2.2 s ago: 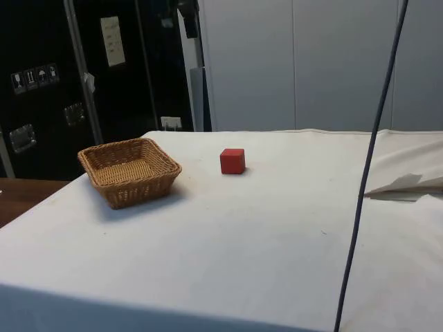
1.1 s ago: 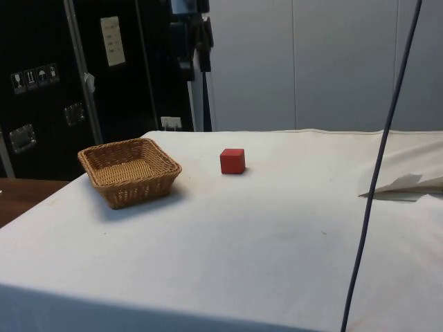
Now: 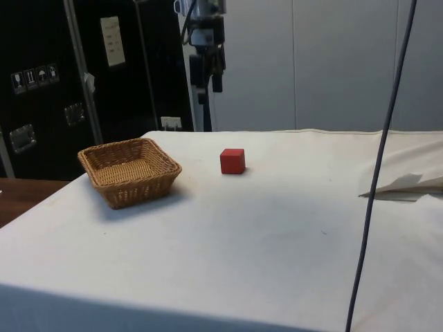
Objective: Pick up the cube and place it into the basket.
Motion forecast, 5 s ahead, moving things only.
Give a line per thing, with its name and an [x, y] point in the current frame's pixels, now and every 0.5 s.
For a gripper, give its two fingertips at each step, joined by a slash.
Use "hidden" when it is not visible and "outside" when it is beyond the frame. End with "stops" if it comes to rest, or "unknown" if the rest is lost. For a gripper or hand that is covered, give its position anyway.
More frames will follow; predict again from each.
red cube: [233, 161] [233, 161] [233, 161] [233, 161] [233, 161] [233, 161] [233, 161] [233, 161] [233, 161] [233, 160] [218, 147]
black two-finger gripper: [202, 103]/[217, 91] [208, 116]/[222, 102] [216, 127]/[228, 111] [223, 134]/[234, 119] [227, 143]/[237, 129] [227, 155]/[237, 141] [227, 163]/[237, 150] [228, 165]/[238, 152] [229, 166]/[238, 153] [230, 166]/[236, 156] [215, 151]/[222, 142]

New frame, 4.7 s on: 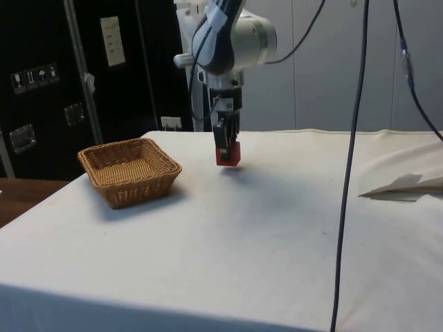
red cube: [228, 154] [212, 143] [193, 132] [172, 125] [149, 123] [136, 130] [132, 145] [131, 156] [131, 164] [130, 168] [130, 168]
black two-finger gripper: [225, 158]/[232, 148] [208, 147]/[215, 138] [189, 136]/[198, 128] [167, 129]/[177, 120] [143, 127]/[155, 119] [130, 134]/[142, 125] [126, 150]/[138, 140] [124, 159]/[138, 149] [120, 164]/[138, 151] [120, 159]/[140, 147] [126, 141]/[147, 131]

